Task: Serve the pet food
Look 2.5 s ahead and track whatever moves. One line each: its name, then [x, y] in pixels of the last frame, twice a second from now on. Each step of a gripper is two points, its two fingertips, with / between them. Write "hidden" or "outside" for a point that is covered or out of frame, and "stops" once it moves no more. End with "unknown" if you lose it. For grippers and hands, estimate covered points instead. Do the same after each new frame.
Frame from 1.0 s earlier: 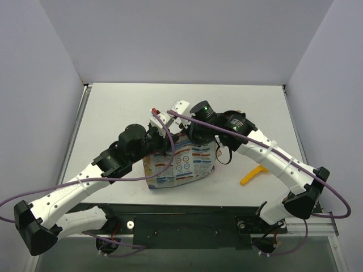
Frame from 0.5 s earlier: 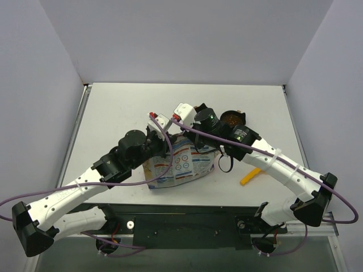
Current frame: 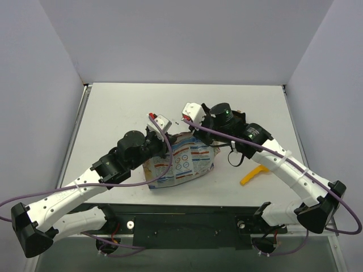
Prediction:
robot's left gripper: [174, 137]/[174, 137] [173, 139]/[173, 139] [173, 142]/[173, 142] [165, 141]/[170, 145] [161, 135]/[172, 144] [137, 106]/[156, 114]
robot's right gripper: [195, 132]/[195, 132] [211, 128]/[211, 128] [217, 132]/[222, 127] [221, 135]/[237, 123] [218, 135]/[236, 124] [231, 125]/[254, 120]

